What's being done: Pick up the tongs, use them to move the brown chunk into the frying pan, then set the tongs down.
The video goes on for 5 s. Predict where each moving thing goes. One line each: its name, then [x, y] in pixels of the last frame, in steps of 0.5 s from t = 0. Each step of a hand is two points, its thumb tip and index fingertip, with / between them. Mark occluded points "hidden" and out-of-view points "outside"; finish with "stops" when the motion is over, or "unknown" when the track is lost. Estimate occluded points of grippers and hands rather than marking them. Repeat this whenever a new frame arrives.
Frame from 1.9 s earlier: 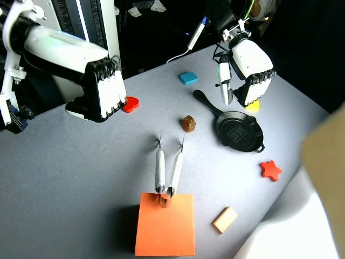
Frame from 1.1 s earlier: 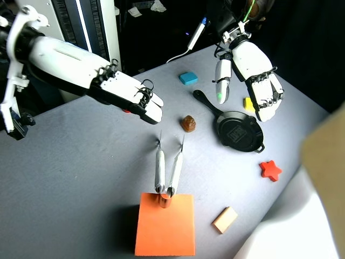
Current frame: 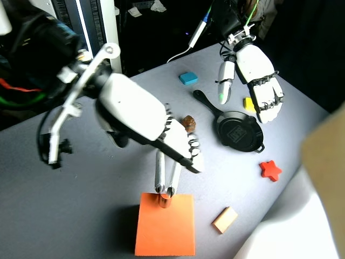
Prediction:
metal tongs: [168, 172] [168, 172] [168, 172] [168, 172] [168, 172] [168, 172] [168, 172] [168, 172] [168, 163] [169, 155] [169, 146]
left robot hand: [122, 143]/[197, 154] [132, 153]/[205, 167] [141, 157]/[209, 171] [145, 164]/[208, 178] [147, 171]/[209, 185] [148, 176]/[210, 188] [149, 177]/[209, 189] [151, 177]/[193, 185] [153, 169]/[191, 178] [155, 162]/[190, 172] [157, 152]/[188, 165]

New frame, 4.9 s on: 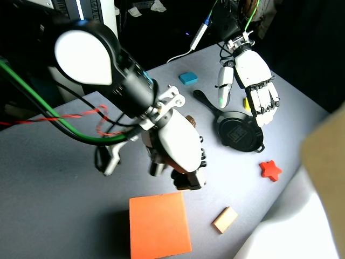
metal tongs: [169, 148] [168, 138] [164, 112] [162, 110] [162, 114] [163, 119] [161, 123] [164, 127] [166, 129] stops
left robot hand: [157, 155]/[189, 167] [156, 137]/[183, 154] [157, 110]/[184, 134] [154, 110]/[176, 131] [156, 114]/[176, 135] [157, 118]/[176, 139] [155, 122]/[174, 143] [158, 125]/[176, 147] [160, 127]/[176, 148] stops

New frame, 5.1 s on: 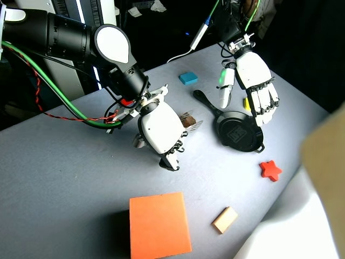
metal tongs: [167, 130] [161, 132] [156, 134] [154, 135] [155, 136] [158, 135] [172, 135] [200, 140] [227, 146] [235, 147] [230, 144]
brown chunk: [189, 123] [185, 121] [181, 120] [177, 119] [175, 119] [178, 118] [190, 118] [211, 121] hidden hidden hidden
left robot hand: [161, 129]/[177, 149] [156, 131]/[172, 148] [150, 132]/[167, 146] [148, 132]/[165, 145] [148, 133]/[167, 145] [152, 132]/[171, 144] [165, 133]/[186, 144] [193, 139]/[215, 150] [220, 146]/[243, 156] [228, 146]/[251, 156] [223, 142]/[248, 158]
right robot hand: [224, 107]/[259, 126] [224, 108]/[260, 126] [225, 108]/[261, 126] [225, 108]/[261, 126] [225, 108]/[261, 126] [227, 108]/[262, 126] [235, 108]/[270, 124] [246, 109]/[281, 121] [250, 108]/[286, 120] stops

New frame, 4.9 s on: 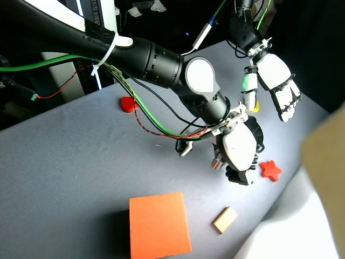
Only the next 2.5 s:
metal tongs: [231, 145] [225, 139] [191, 138] [174, 138] [168, 140] [163, 143]
left robot hand: [224, 143]/[249, 159] [218, 137]/[246, 152] [181, 145]/[211, 152] [162, 145]/[192, 151] [154, 140]/[184, 148] [146, 135]/[176, 146]
right robot hand: [251, 110]/[285, 121] [247, 111]/[282, 124] [228, 110]/[263, 127] [217, 109]/[252, 129] [211, 108]/[245, 129] [204, 106]/[238, 129]

